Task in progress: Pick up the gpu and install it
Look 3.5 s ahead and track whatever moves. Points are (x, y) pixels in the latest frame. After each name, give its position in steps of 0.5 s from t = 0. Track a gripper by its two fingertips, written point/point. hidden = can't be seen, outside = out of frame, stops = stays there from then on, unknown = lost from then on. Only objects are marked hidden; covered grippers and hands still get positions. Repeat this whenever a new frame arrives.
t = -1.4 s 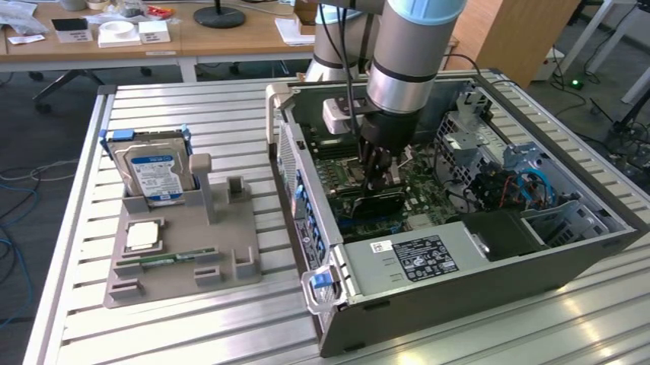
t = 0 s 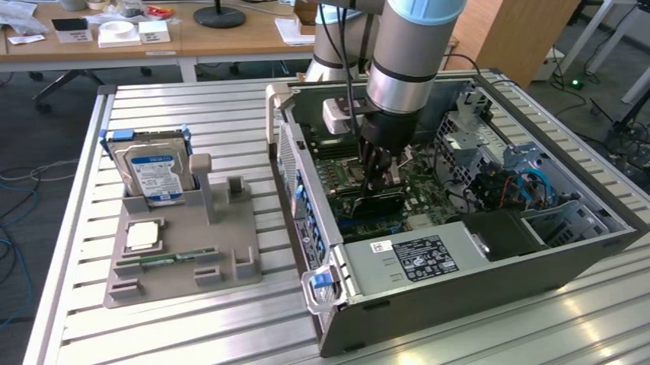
gripper: (317, 194)/(317, 194) (317, 193)/(317, 193) (318, 191)/(318, 191) (319, 189)/(319, 189) (320, 183)/(320, 183) (321, 175)/(322, 175) (323, 168)/(323, 168) (324, 163)/(324, 163)

